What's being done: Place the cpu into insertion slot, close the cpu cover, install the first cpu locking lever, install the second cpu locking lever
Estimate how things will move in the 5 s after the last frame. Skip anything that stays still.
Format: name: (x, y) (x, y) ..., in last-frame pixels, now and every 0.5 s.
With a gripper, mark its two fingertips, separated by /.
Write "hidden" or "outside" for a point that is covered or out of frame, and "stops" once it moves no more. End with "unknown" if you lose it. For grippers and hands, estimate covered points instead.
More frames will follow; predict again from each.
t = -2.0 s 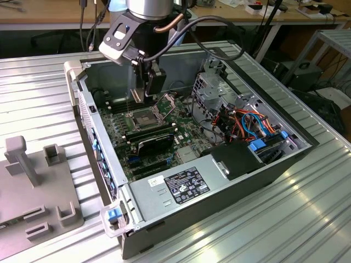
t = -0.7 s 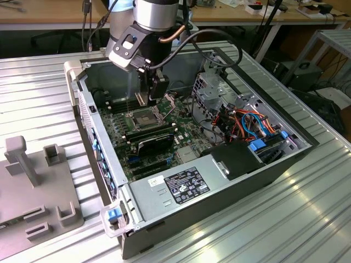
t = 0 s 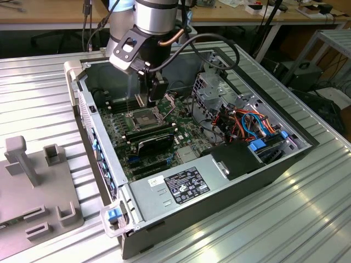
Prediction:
square silver CPU: (146, 99) (146, 99) (146, 99) (146, 99) (146, 100) (146, 101) (145, 102) (145, 103) (144, 105) (144, 107) (144, 110)
gripper: (151, 106)/(145, 94) (151, 106)/(145, 94) (151, 106)/(145, 94) (151, 106)/(145, 94) (151, 106)/(145, 94) (151, 107)/(145, 96) (151, 108)/(144, 97) (150, 108)/(143, 97) (149, 110)/(142, 99) (148, 112)/(141, 101) (148, 115)/(142, 104)

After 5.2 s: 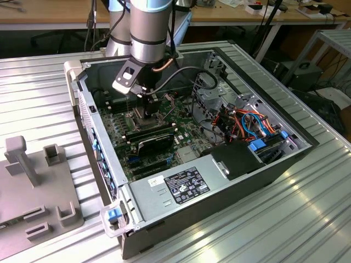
gripper: (148, 116)/(141, 105) (147, 118)/(141, 108) (148, 119)/(141, 109) (148, 119)/(142, 109) (148, 120)/(142, 110) stops

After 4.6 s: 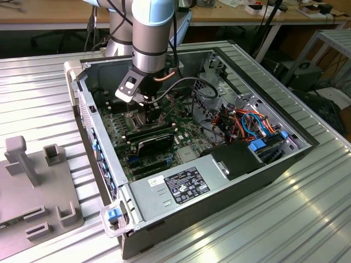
gripper: (149, 123)/(143, 112) (149, 123)/(143, 112) (149, 123)/(143, 112) (149, 123)/(143, 112) (150, 123)/(143, 111) (150, 123)/(143, 111) (150, 123)/(143, 111) (150, 122)/(143, 110) (150, 120)/(143, 108) (150, 118)/(144, 109) (148, 115)/(146, 110)

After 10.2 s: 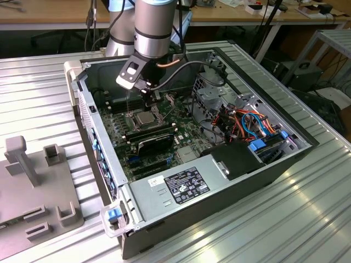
gripper: (148, 109)/(147, 109) (148, 107)/(148, 107) (148, 106)/(148, 105) (148, 105)/(148, 105) (148, 105)/(148, 105) (148, 105)/(148, 105) (148, 103)/(148, 103) (149, 101)/(149, 101) stops

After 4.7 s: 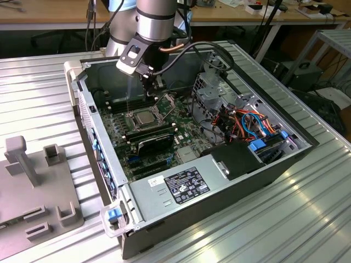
gripper: (149, 99)/(149, 99) (149, 98)/(149, 98) (150, 96)/(149, 96) (152, 96)/(152, 96) (162, 94)/(162, 94) (162, 94)/(162, 94) (162, 94)/(162, 94) (163, 94)/(163, 94) (166, 93)/(166, 93) stops

